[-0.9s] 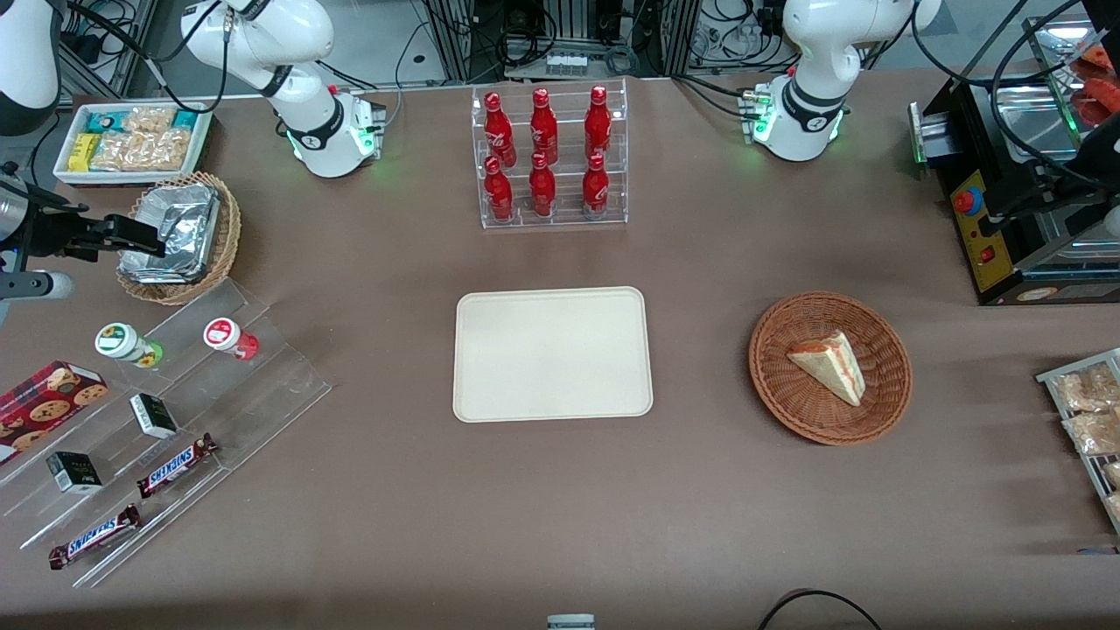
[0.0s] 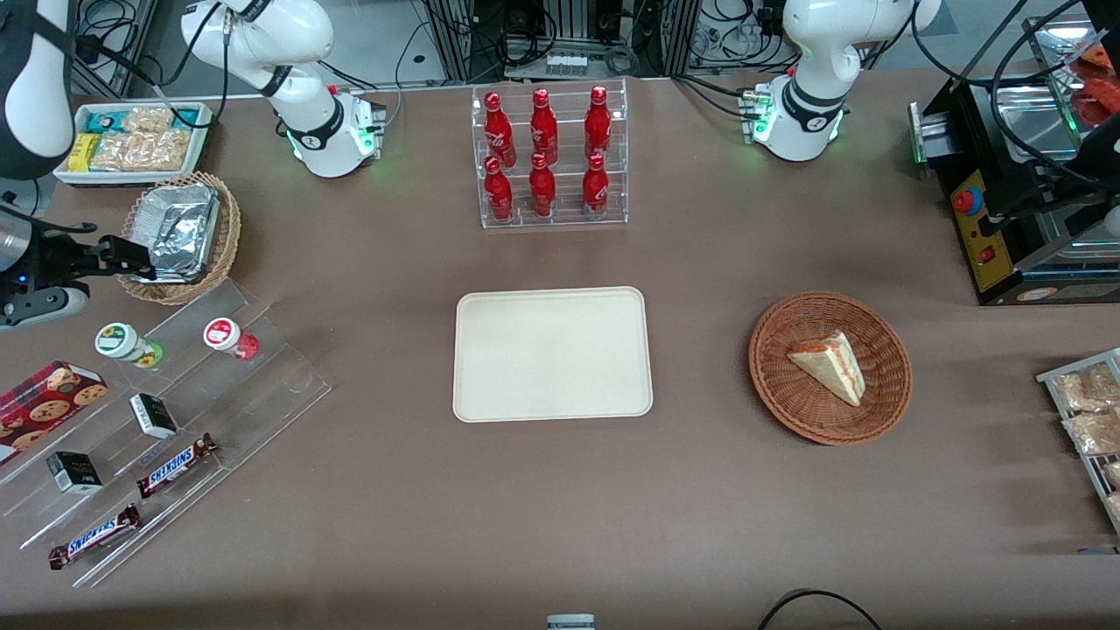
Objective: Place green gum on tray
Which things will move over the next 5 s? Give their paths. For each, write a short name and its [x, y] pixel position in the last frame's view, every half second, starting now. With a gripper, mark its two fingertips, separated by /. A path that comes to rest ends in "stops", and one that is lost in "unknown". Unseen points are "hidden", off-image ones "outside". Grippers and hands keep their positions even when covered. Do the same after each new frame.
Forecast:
green gum bottle with white lid: [128, 345] [128, 345] [128, 345] [128, 345] [128, 345] [128, 345] [126, 341] [149, 331] [235, 326] [331, 320] hidden
gripper: [91, 292]/[152, 275] [76, 323]/[130, 288] [75, 345]/[126, 306] [76, 354]/[125, 316] [85, 356]/[132, 320] [96, 358]/[138, 324] [104, 353]/[132, 330] [120, 338]/[149, 315] [203, 330]/[234, 311] [330, 314]/[364, 303] [447, 315]/[480, 314]

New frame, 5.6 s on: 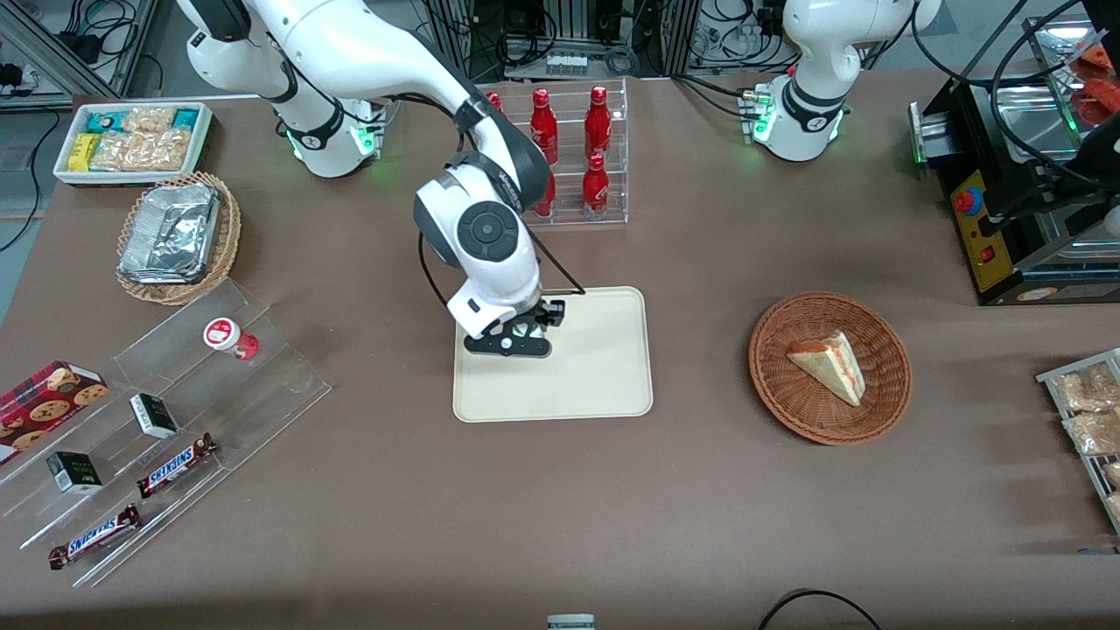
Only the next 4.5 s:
gripper: [512, 324]/[543, 326] [525, 334]/[554, 337] [528, 339]/[556, 342] [522, 340]/[568, 344] [522, 344]/[568, 347] [488, 335]/[539, 332] [420, 319]/[476, 311] [346, 328]/[403, 313] [235, 322]/[293, 312] [166, 291]/[222, 285]

